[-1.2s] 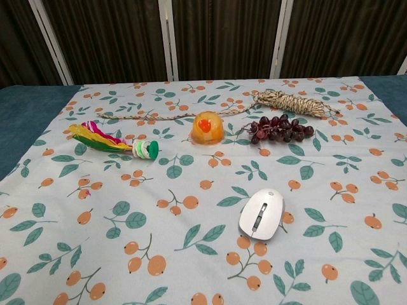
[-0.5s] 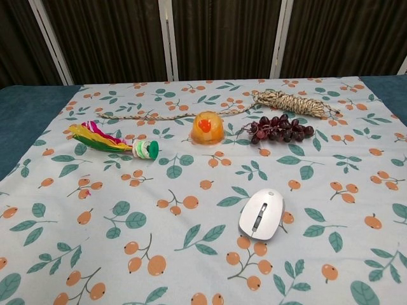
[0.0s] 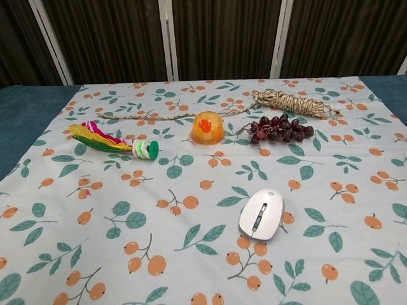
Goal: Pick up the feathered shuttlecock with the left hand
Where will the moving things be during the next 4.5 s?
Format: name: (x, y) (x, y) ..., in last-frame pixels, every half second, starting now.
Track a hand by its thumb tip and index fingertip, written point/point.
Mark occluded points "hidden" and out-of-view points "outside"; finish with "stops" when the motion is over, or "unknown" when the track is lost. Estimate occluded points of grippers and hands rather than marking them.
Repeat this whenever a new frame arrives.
multicolored feathered shuttlecock: (113, 142) (113, 142) (113, 142) (113, 142) (110, 140) (113, 124) (116, 109) (118, 111) (124, 121) (137, 121)
five-fingered robot hand: outside outside (49, 134)/(54, 120) (69, 133)/(72, 124) (74, 133)/(77, 125) (83, 103)/(87, 97) (94, 75)/(99, 72) (99, 77)/(104, 73) (100, 84)/(109, 75) (95, 71)/(126, 34)

